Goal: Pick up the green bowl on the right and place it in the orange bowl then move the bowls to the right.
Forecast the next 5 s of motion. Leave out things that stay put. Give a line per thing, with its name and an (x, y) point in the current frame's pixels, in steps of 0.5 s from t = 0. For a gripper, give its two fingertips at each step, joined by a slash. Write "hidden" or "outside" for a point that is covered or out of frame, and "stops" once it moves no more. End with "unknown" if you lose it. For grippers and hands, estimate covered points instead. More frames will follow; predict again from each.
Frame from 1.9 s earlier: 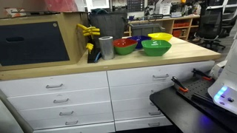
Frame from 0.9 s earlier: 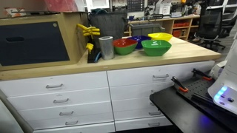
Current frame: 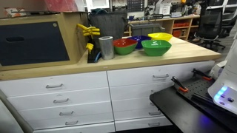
green bowl: (156, 48) (156, 48) (156, 48) (156, 48) (156, 48) (156, 48) (156, 48) (156, 47) (155, 46) (150, 43) (149, 34)
gripper: (201, 16)/(190, 15) (200, 16)/(189, 15) (198, 17)/(186, 16) (192, 20)/(179, 20) (186, 27)/(175, 26) (180, 33)/(169, 33) (173, 39)/(163, 38) (168, 43)/(161, 43) (164, 44)/(162, 44) (163, 42)/(162, 42) (163, 34)/(162, 34)

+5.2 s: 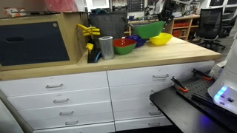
green bowl: (149, 30) (143, 25) (134, 30) (129, 35) (126, 35) (125, 37) (126, 40) stops
gripper: (162, 28)/(161, 28) (156, 24)/(155, 24) (147, 29)/(146, 29) (141, 34)/(140, 34) (139, 35)/(138, 35) (137, 37)/(136, 37) (138, 40)/(137, 40) (142, 40)/(135, 37) (148, 36)/(138, 32) (150, 39)/(140, 35) (147, 33)/(137, 29)

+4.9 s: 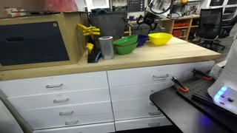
green bowl: (126, 41) (126, 42) (125, 43) (125, 43) (125, 43) (125, 43) (125, 43) (125, 43) (128, 42) (144, 43) (149, 45)
orange bowl: (125, 45) (125, 45) (125, 45) (125, 45) (125, 45) (125, 45) (125, 45) (125, 45) (128, 44) (144, 45) (148, 46)
green bowl: (125, 47) (125, 47) (125, 47) (125, 47) (125, 47) (125, 47) (125, 47) (125, 47) (128, 47) (143, 47) (148, 49)
gripper: (147, 34)/(138, 30) (147, 35)/(137, 30) (149, 42)/(139, 38) (149, 45)/(139, 41) (147, 41)/(138, 36) (146, 44)/(137, 38) (143, 46)/(134, 41) (139, 47)/(135, 45) (142, 45)/(140, 45) (158, 43)/(157, 43) (170, 43)/(168, 43)

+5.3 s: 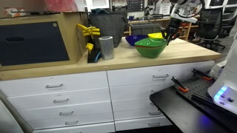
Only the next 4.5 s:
green bowl: (151, 46) (143, 46) (137, 46) stops
orange bowl: (151, 48) (143, 48) (136, 48) stops
green bowl: (150, 50) (143, 50) (136, 50) stops
gripper: (167, 45)/(165, 45) (157, 48)/(155, 47) (152, 48)/(150, 47) (155, 38)/(148, 35) (164, 21)/(154, 18) (173, 22)/(162, 20) (174, 25)/(164, 24) (174, 28)/(164, 26) (174, 22)/(163, 22) (176, 8)/(164, 9)

